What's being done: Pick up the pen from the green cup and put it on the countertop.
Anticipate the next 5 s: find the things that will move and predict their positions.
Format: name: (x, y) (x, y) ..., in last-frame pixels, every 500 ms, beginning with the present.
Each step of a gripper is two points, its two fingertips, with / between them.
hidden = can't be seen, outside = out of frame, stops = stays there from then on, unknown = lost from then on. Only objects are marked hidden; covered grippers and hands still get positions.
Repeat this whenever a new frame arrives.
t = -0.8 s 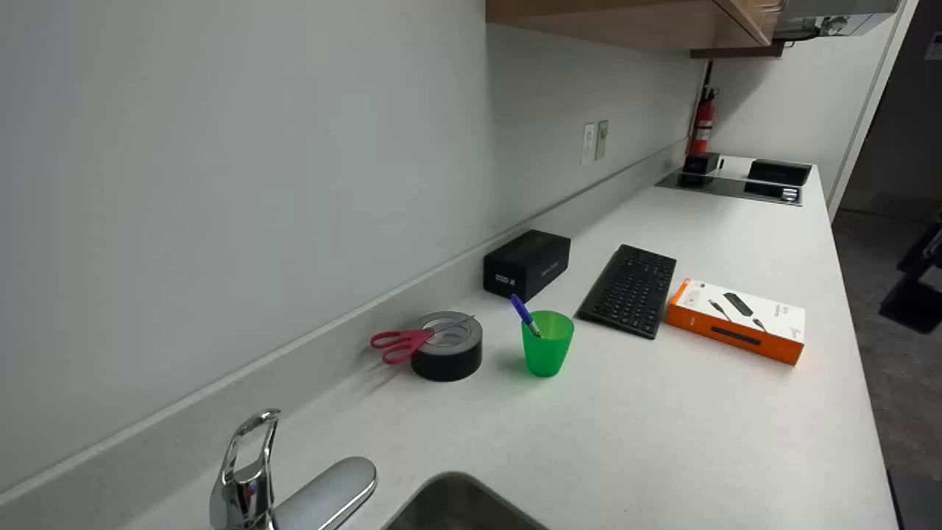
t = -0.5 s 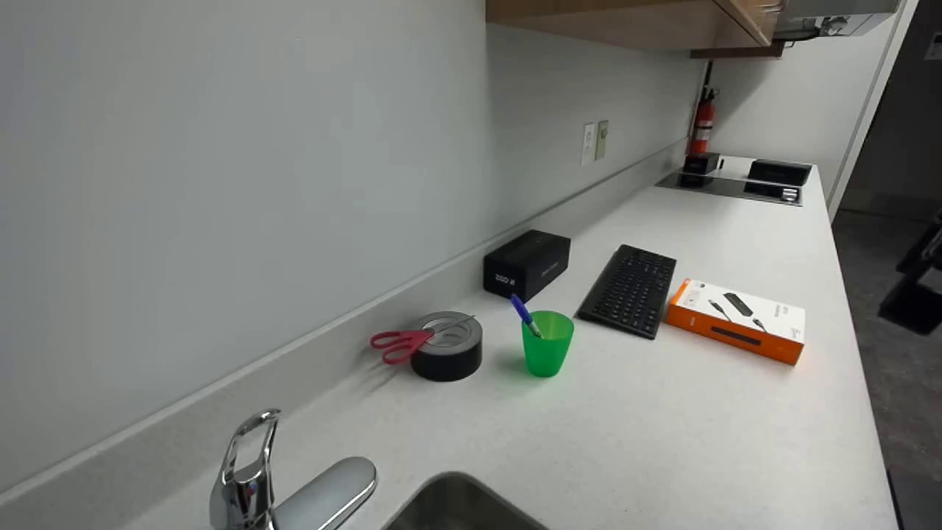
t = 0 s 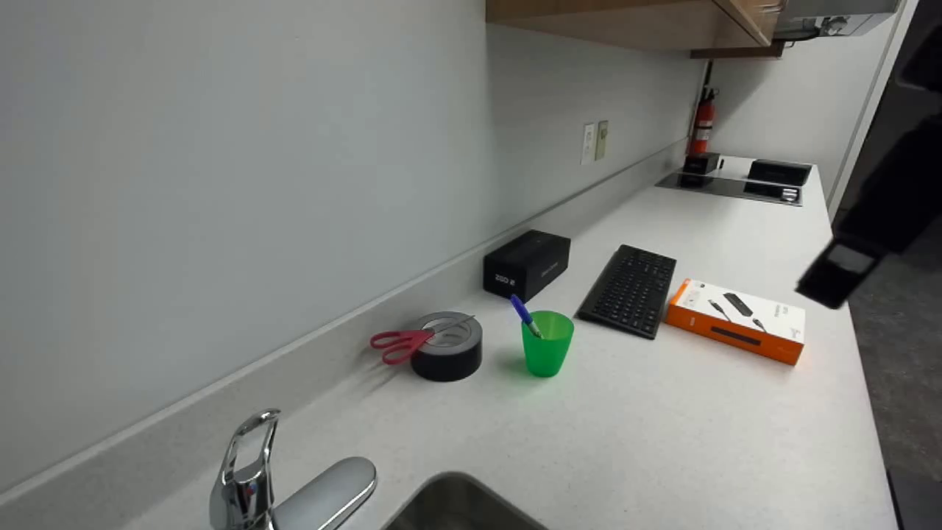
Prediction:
gripper: (842, 256)/(815, 291) (666, 269)/(616, 292) (637, 269)/(586, 289) (638, 271)/(587, 291) (600, 273)/(550, 291) (568, 279)/(521, 294) (562, 278)/(515, 292) (550, 288)/(503, 304) (546, 299)/(501, 315) (533, 308)/(509, 316) (526, 306)/(518, 308)

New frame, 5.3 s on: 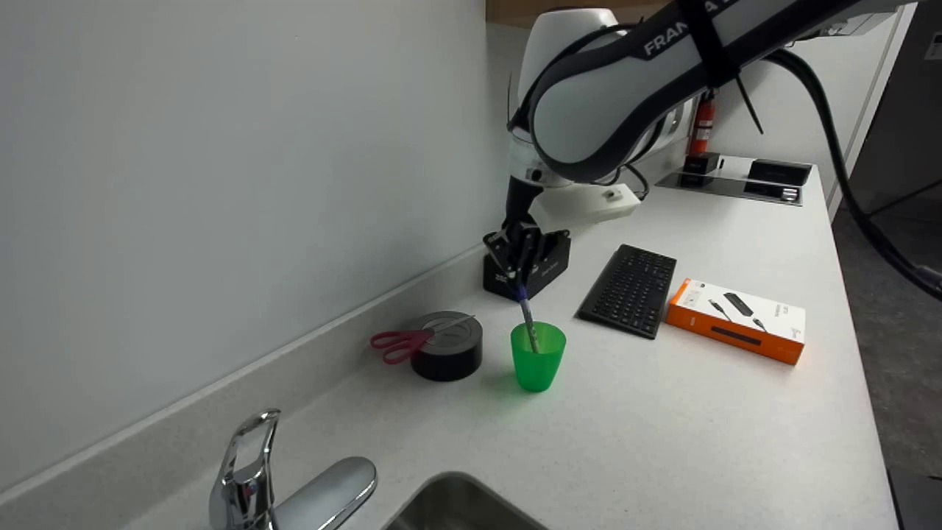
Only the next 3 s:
gray pen with blue cap: (528, 317) (523, 277) (543, 336) (571, 409) (567, 432) stops
gripper: (523, 285)/(515, 287) (519, 236)/(511, 237) (524, 290)/(516, 294) (556, 381)/(548, 387) (541, 385)/(529, 397) (540, 361)/(507, 397) (537, 351)/(498, 391)

